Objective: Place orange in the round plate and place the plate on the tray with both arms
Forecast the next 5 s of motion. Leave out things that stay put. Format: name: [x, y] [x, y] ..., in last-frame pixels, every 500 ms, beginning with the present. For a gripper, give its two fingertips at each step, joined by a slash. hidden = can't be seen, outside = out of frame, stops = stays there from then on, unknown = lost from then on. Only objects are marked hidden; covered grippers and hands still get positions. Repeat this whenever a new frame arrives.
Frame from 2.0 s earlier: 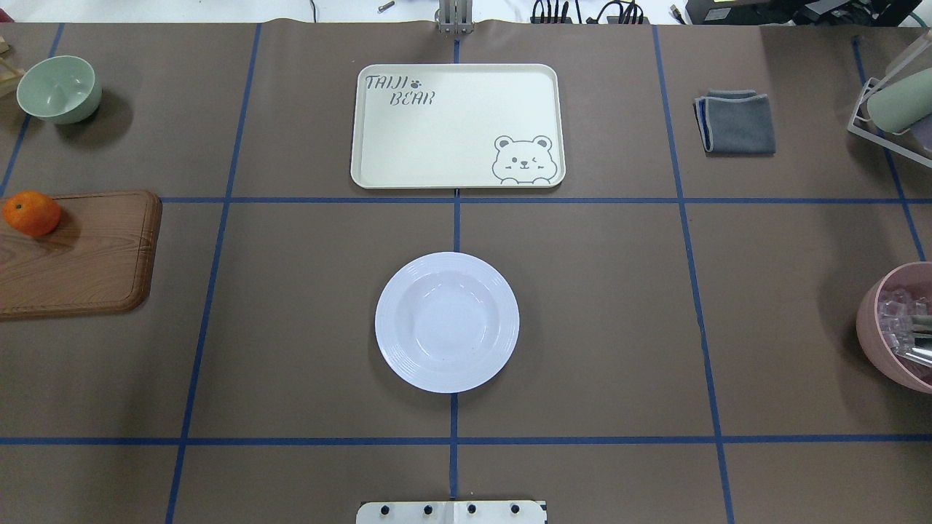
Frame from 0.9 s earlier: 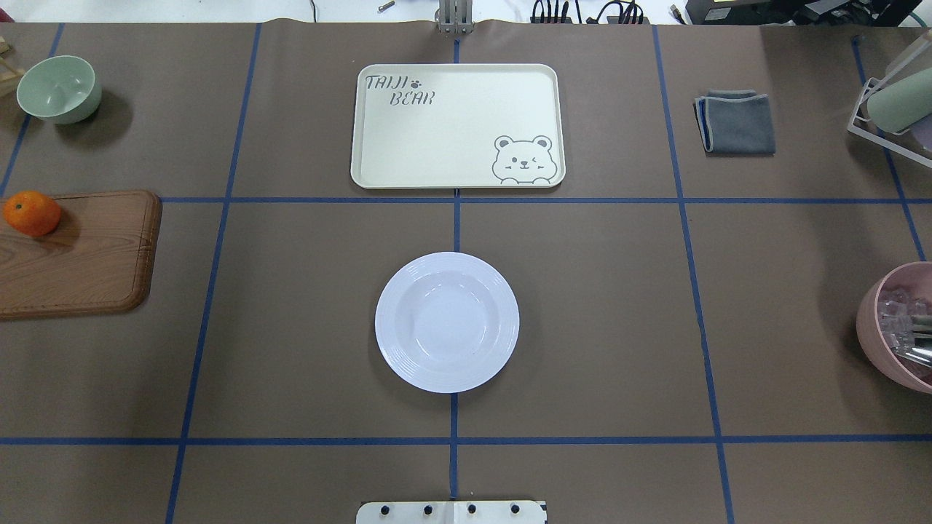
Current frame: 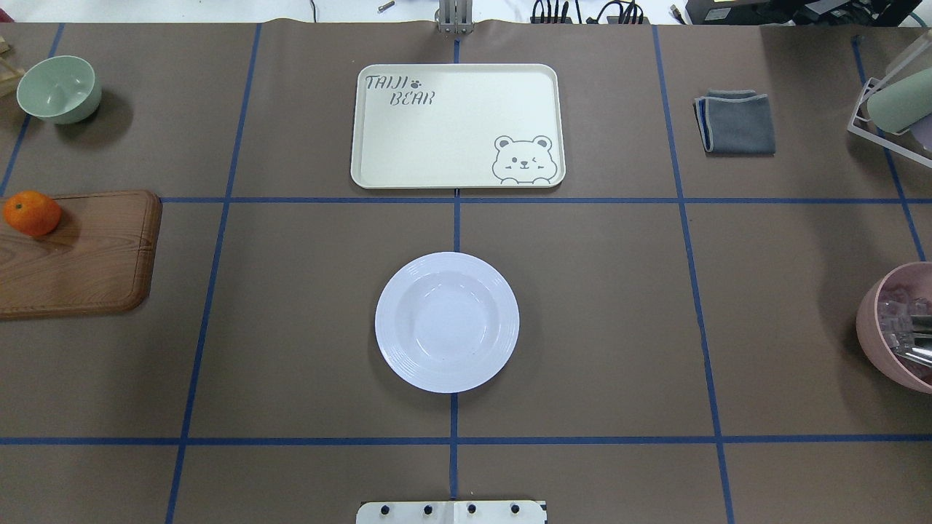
orange: [32, 214] [32, 214] [32, 214] [33, 214] [35, 214] [49, 205] [77, 181] [113, 160] [313, 210] [421, 274] [439, 304]
robot's left gripper: outside outside outside/[20, 187] [7, 201]/[54, 208] [22, 213]/[68, 222] [41, 214]/[78, 223] [70, 180]/[110, 185] [175, 174]/[223, 171] [338, 221]/[385, 213] [405, 282]/[448, 276] [423, 316]/[466, 310]
robot's right gripper: outside [884, 125]/outside [786, 163]/[844, 163] [779, 168]/[837, 169] [778, 170]/[836, 169] [778, 170]/[836, 170] [776, 169]/[833, 170] [765, 163]/[821, 168] [757, 158]/[813, 164] stops

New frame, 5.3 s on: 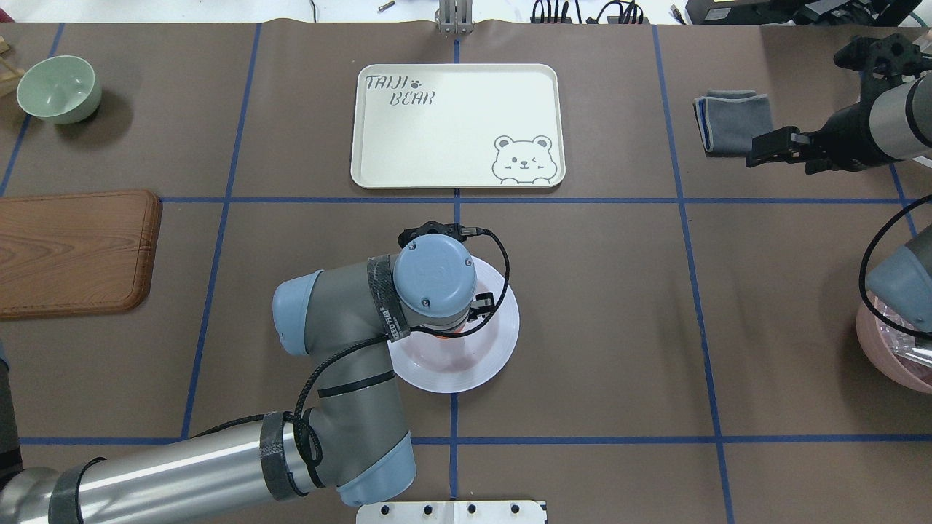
robot's left gripper: [422, 320]/[468, 314] [419, 304]/[476, 300] [303, 219]/[363, 223] [107, 133]/[169, 151] outside outside outside outside outside outside outside
robot's right gripper: [748, 160]/[804, 166] [739, 159]/[793, 168] [713, 159]/[760, 180] [651, 179]/[691, 211] [590, 237]/[627, 271] [556, 307]/[595, 336] [501, 335]/[534, 363] [489, 358]/[517, 380] [487, 364]/[505, 378] [480, 361]/[496, 374] [474, 346]/[490, 360]

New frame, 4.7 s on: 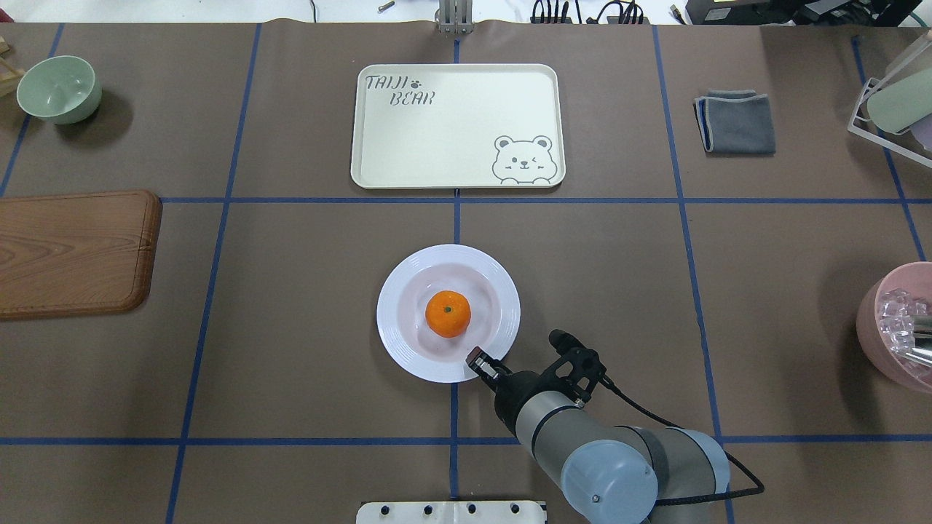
orange: [447, 313] [447, 311] [443, 309] [429, 305] [411, 288] [405, 256] [406, 217] [430, 140] [450, 85] [457, 83] [460, 91]
white round plate: [449, 313] [448, 311] [445, 308] [437, 301] [431, 291] [420, 271] [421, 235] [440, 155] [456, 97] [460, 96] [462, 107]
robot's right gripper: [475, 353]/[492, 367] [475, 345]/[492, 360] [469, 344]/[490, 363] [466, 340]/[478, 352] [461, 318]/[464, 323] [451, 301]/[452, 304] [455, 254]/[456, 256] [470, 171]/[471, 174] [466, 119]/[466, 122] [470, 120]/[471, 124] [454, 130]/[463, 152]

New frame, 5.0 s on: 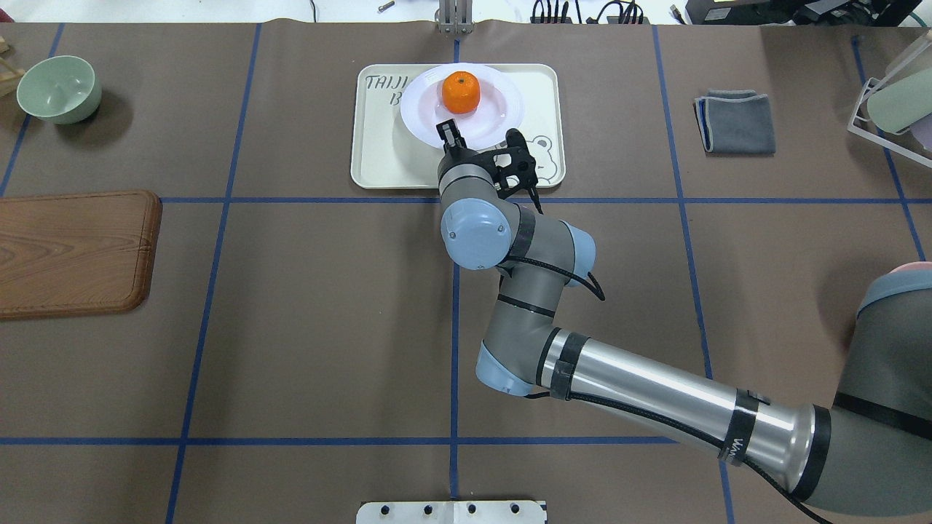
robot's right gripper: [453, 131]/[463, 155] [458, 158]/[502, 183] [584, 140]/[641, 134] [773, 92]/[834, 73] [915, 105]/outside outside outside outside outside outside outside

